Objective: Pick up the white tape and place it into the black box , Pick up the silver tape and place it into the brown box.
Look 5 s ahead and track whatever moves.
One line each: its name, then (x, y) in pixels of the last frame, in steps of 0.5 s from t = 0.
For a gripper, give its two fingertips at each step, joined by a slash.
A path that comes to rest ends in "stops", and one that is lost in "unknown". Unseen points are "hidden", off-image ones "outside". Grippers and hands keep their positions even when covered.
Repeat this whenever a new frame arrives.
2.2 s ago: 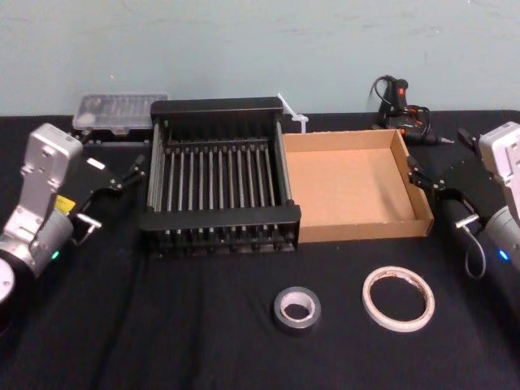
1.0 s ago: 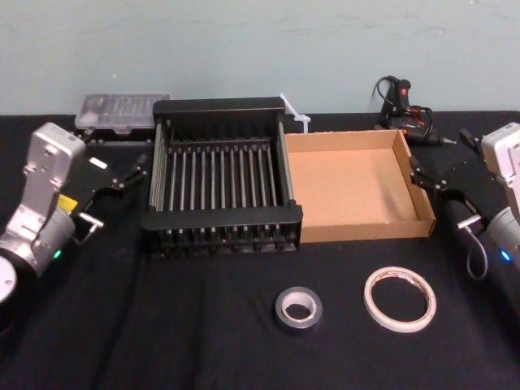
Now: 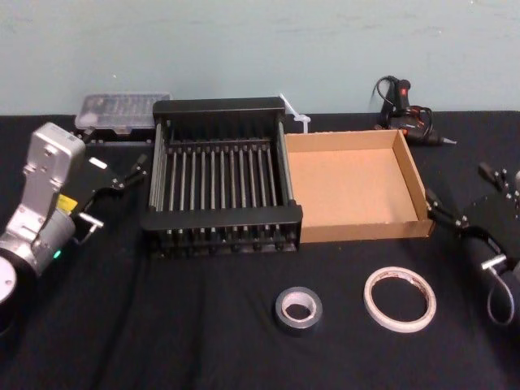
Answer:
robot's right gripper: (428, 192)/(477, 169) (424, 221)/(472, 196) (412, 246)/(458, 222) (403, 265)/(447, 243) (399, 275)/(441, 254) (399, 279)/(440, 258) (399, 282)/(441, 261) (399, 282)/(441, 261) (402, 280)/(436, 263) (413, 275)/(427, 268) (419, 273)/(424, 271)

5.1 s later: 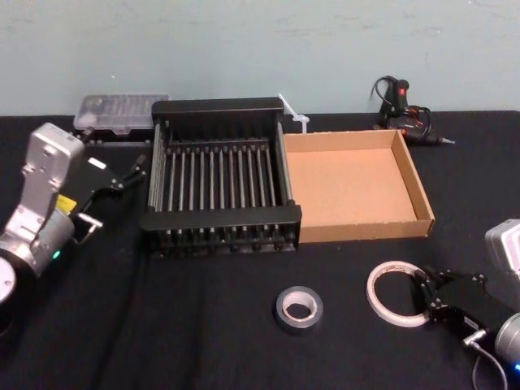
white tape roll: (401, 294) (402, 281) (404, 266) (410, 242) (395, 214) (373, 197) (349, 183) (321, 169) (298, 156) (278, 145) (261, 143)
robot's right gripper: (419, 273)/(424, 270) (417, 261)/(422, 258) (425, 244)/(430, 241) (435, 217)/(440, 215) (417, 191)/(422, 189) (395, 175)/(401, 172) (368, 161)/(373, 158) (342, 146)/(347, 143) (320, 133)/(325, 131) (301, 123)/(306, 120) (285, 121)/(290, 118)

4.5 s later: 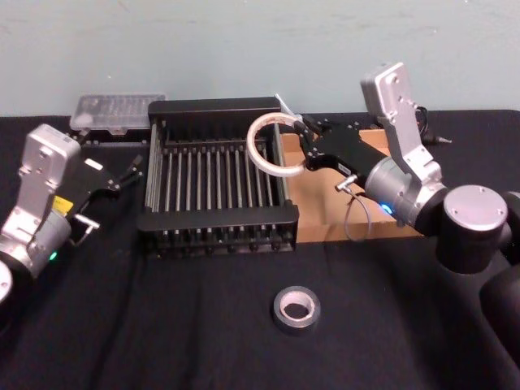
white tape roll: (278, 145) (261, 143) (250, 144) (240, 146) (231, 149) (232, 165) (234, 180) (234, 185) stops
robot's right gripper: (301, 123)/(306, 120) (285, 121)/(290, 118) (265, 122)/(269, 119) (253, 123)/(258, 120) (252, 128)/(256, 125) (252, 127)/(256, 124) (247, 129)/(259, 120) (238, 134)/(267, 115) (241, 137)/(279, 112) (252, 143)/(292, 117) (271, 156)/(312, 130)

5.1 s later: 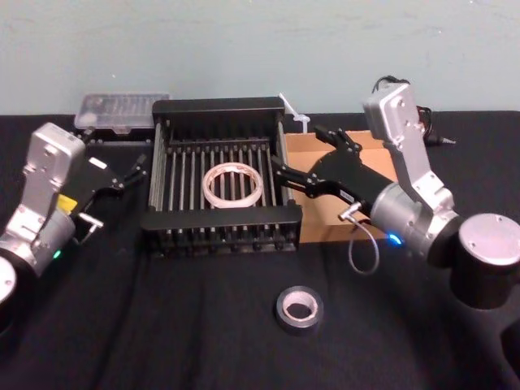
robot's right gripper: (274, 159)/(316, 132) (294, 181)/(337, 153) (310, 205)/(352, 176) (319, 231)/(360, 198) (311, 251)/(350, 217) (304, 262)/(343, 231) (300, 291)/(338, 259) (300, 295)/(337, 265) (296, 299)/(333, 269) (294, 296)/(330, 265) (292, 294)/(327, 263)

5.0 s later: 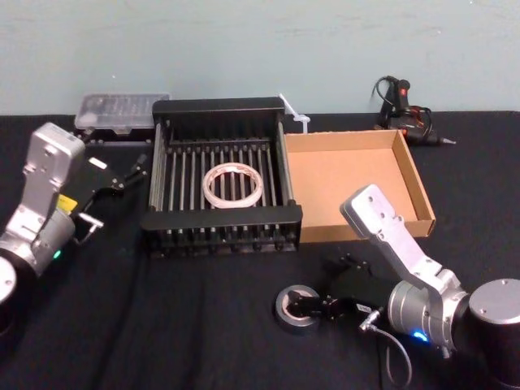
silver tape roll: (298, 309) (298, 309) (300, 306) (303, 301) (306, 299) (302, 299) (299, 298) (294, 296) (299, 282) (308, 263) (323, 232)
robot's right gripper: (292, 294)/(327, 263) (291, 297)/(326, 267) (292, 296)/(325, 268) (301, 289)/(317, 275) (306, 285)/(315, 278) (304, 285)/(312, 278) (304, 283)/(311, 276) (299, 280)/(306, 273) (304, 269)/(311, 262) (313, 251)/(321, 244) (334, 216)/(343, 211)

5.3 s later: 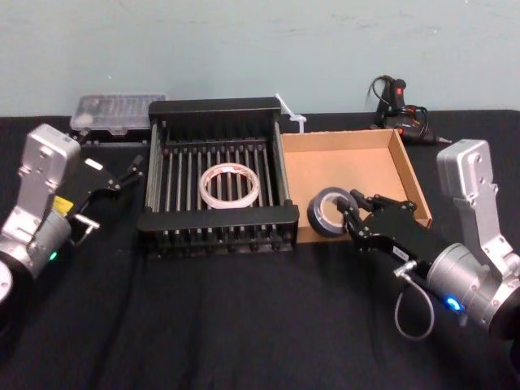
silver tape roll: (332, 212) (347, 186) (350, 174) (355, 171) (356, 174) (353, 178) (351, 180) (350, 190) stops
robot's right gripper: (345, 199)/(354, 195) (360, 177)/(369, 174) (363, 163)/(372, 161) (368, 162)/(377, 160) (365, 166)/(374, 164) (357, 169)/(366, 167) (358, 169)/(367, 167) (349, 171)/(376, 164) (339, 173)/(379, 161) (340, 173)/(382, 159) (349, 178)/(394, 164)

